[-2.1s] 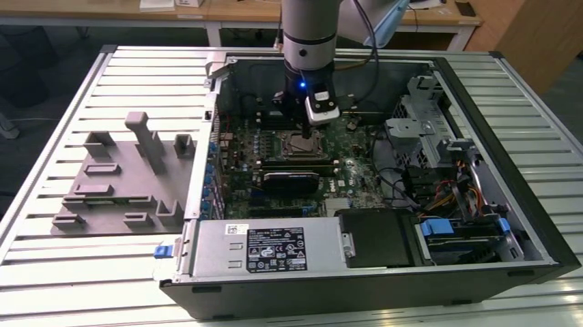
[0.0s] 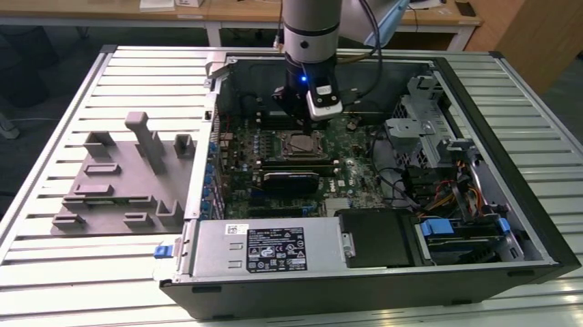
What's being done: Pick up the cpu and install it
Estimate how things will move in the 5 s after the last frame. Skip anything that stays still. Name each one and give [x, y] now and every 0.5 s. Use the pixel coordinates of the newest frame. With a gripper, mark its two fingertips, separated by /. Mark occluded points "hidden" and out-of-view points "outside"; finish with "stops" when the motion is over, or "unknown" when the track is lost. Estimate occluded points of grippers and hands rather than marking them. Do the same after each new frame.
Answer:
gripper: [308, 133]/[308, 133] [309, 136]/[308, 136] [309, 139]/[309, 139] [310, 143]/[309, 143] [309, 146]/[308, 146] [306, 147]/[306, 147] [305, 147]/[305, 147] [305, 147]/[304, 147] [304, 148]/[304, 148] [301, 148]/[301, 148] [295, 149]/[295, 149]

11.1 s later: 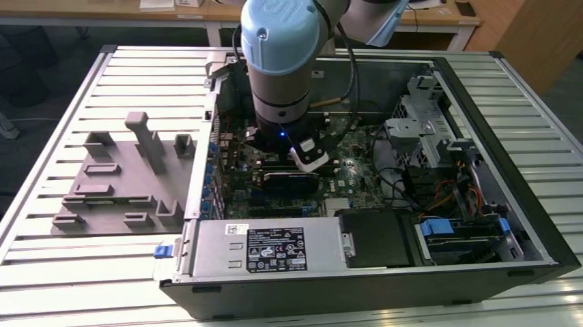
gripper: [283, 156]/[283, 156] [283, 155]/[283, 155] [283, 155]/[283, 155] [282, 155]/[282, 155] [280, 155]/[280, 155] [280, 155]/[280, 155] [280, 152]/[280, 152] [280, 149]/[280, 149] [281, 146]/[280, 146] stops

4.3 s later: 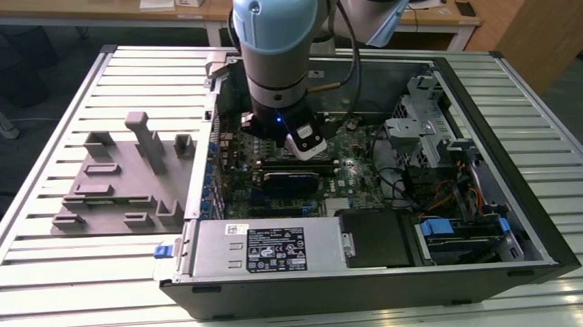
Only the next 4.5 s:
gripper: [281, 144]/[280, 144] [281, 143]/[281, 143] [282, 146]/[282, 146] [286, 146]/[285, 146] [289, 145]/[289, 145] [292, 143]/[292, 143] [295, 140]/[295, 140] [300, 138]/[299, 138] [303, 137]/[303, 137] [305, 137]/[305, 137]

